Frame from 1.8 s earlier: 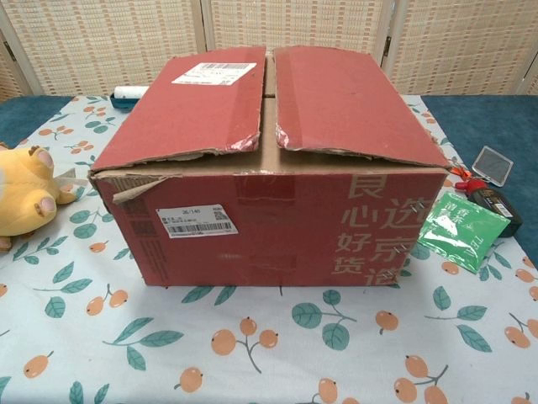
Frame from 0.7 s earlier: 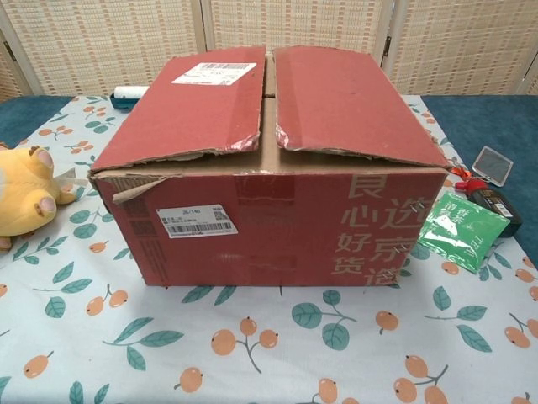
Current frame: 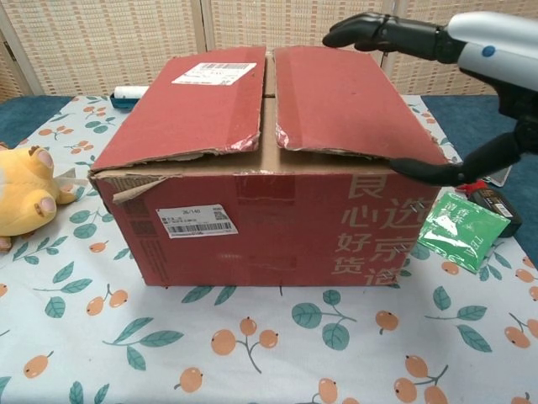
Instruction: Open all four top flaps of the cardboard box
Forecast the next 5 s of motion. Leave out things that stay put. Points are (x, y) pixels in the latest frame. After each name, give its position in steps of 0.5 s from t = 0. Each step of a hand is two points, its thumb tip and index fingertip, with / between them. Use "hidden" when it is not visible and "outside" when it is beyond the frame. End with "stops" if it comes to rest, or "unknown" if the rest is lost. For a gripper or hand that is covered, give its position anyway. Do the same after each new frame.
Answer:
left robot hand: outside outside outside outside outside outside (1, 220)/(65, 125) (79, 212)/(137, 123) (144, 207)/(200, 120) (185, 190)/(237, 105) (205, 166)/(251, 86)
right robot hand: (391, 163)/(324, 41) (342, 157)/(284, 50) (302, 154)/(245, 53) (302, 118)/(253, 33) (339, 67)/(298, 0) outside outside outside outside outside outside

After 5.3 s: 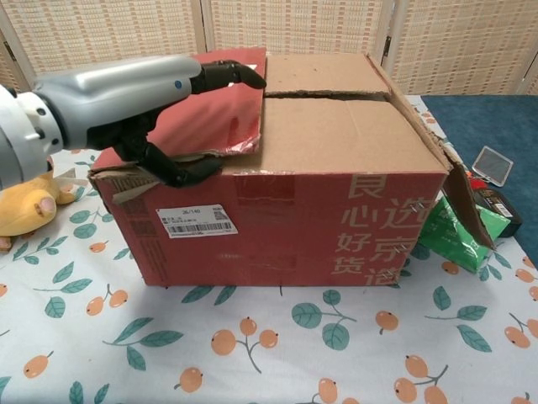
left robot hand: (220, 162)/(265, 85) (219, 154)/(262, 72) (216, 114)/(261, 25) (203, 59)/(244, 0) (119, 2)/(156, 0) (26, 22)/(46, 0) outside outside outside outside outside
right robot hand: outside outside outside outside outside outside outside (455, 93)/(399, 16) (342, 90)/(297, 35) (328, 101)/(285, 52) (319, 89)/(280, 45)

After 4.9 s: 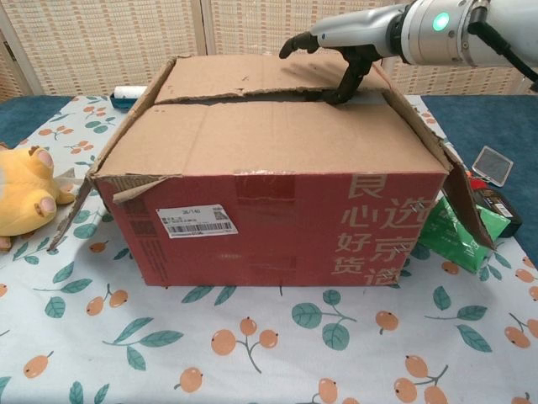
right robot hand: (323, 97)/(281, 56) (306, 58)/(277, 2) (311, 22)/(282, 0) outside outside (335, 30)/(313, 5) (327, 39)/(318, 19) (312, 58)/(309, 40) (301, 56)/(298, 38) outside outside

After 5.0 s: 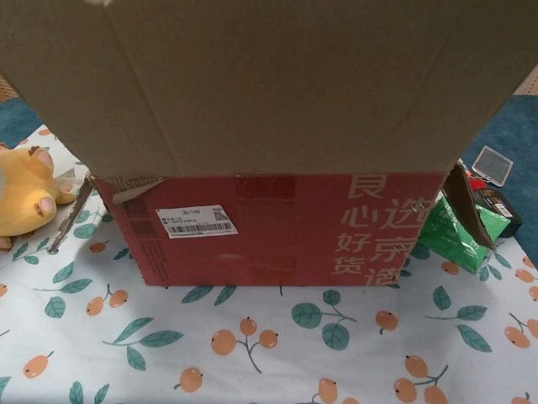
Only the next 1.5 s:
right robot hand: outside (453, 82)/(431, 23) (493, 77)/(504, 0) outside

